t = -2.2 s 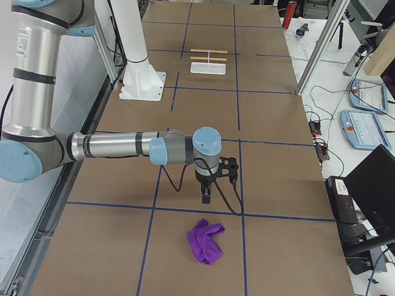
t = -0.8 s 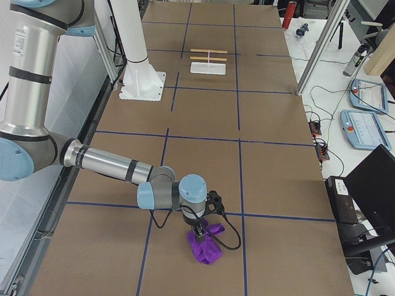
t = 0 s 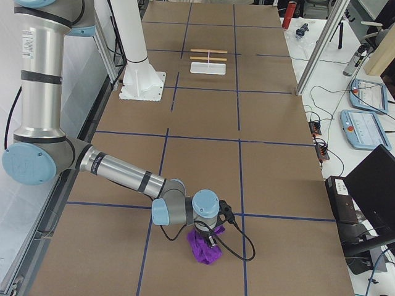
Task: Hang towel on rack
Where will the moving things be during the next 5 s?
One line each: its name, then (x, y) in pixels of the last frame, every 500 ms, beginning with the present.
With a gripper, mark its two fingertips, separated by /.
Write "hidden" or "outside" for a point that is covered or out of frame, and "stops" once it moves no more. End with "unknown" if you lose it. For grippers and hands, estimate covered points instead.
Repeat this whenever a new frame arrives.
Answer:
purple towel: (206, 241) (206, 241) (211, 231) (227, 199) (234, 166) (237, 132) (238, 102) (228, 90) (221, 82) (217, 78) (213, 75)
left gripper: (211, 247)/(215, 244) (213, 242)/(217, 239) (219, 226)/(223, 224) (235, 191)/(238, 189) (241, 156)/(244, 154) (242, 120)/(245, 118) (241, 88)/(244, 87) (229, 76)/(232, 75) (222, 68)/(225, 67) (219, 65)/(222, 64) (215, 62)/(219, 61)
right gripper: outside outside outside outside outside outside (239, 26)/(239, 24) (236, 39)/(236, 36) (232, 48)/(232, 45) (228, 53)/(228, 50) (225, 58)/(225, 55)

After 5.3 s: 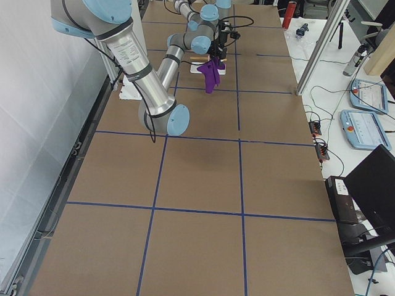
purple towel: (210, 73) (212, 76) (213, 78) (215, 72) (217, 63) (218, 58) (218, 58) (218, 61) stops
left gripper: (214, 60)/(217, 59) (211, 61)/(218, 60) (209, 63)/(219, 61) (217, 82)/(230, 85) (229, 107)/(242, 115) (236, 135)/(251, 148) (238, 154)/(253, 169) (237, 159)/(252, 176) (234, 173)/(246, 186) (228, 195)/(235, 202) (222, 216)/(225, 217)
right gripper: (223, 60)/(223, 58) (223, 61)/(223, 59) (223, 61)/(223, 59) (223, 53)/(223, 51) (224, 43)/(224, 41) (224, 37)/(224, 35) (224, 36)/(224, 34) (224, 39)/(224, 37) (225, 40)/(225, 38) outside outside

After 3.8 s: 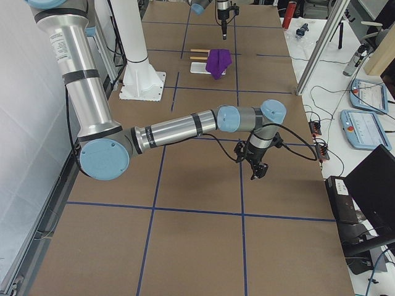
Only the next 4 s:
left gripper: (237, 162)/(252, 179) (231, 184)/(241, 194) (225, 205)/(230, 209) (219, 227)/(219, 224) (219, 227)/(219, 224) (220, 226)/(220, 223) stops

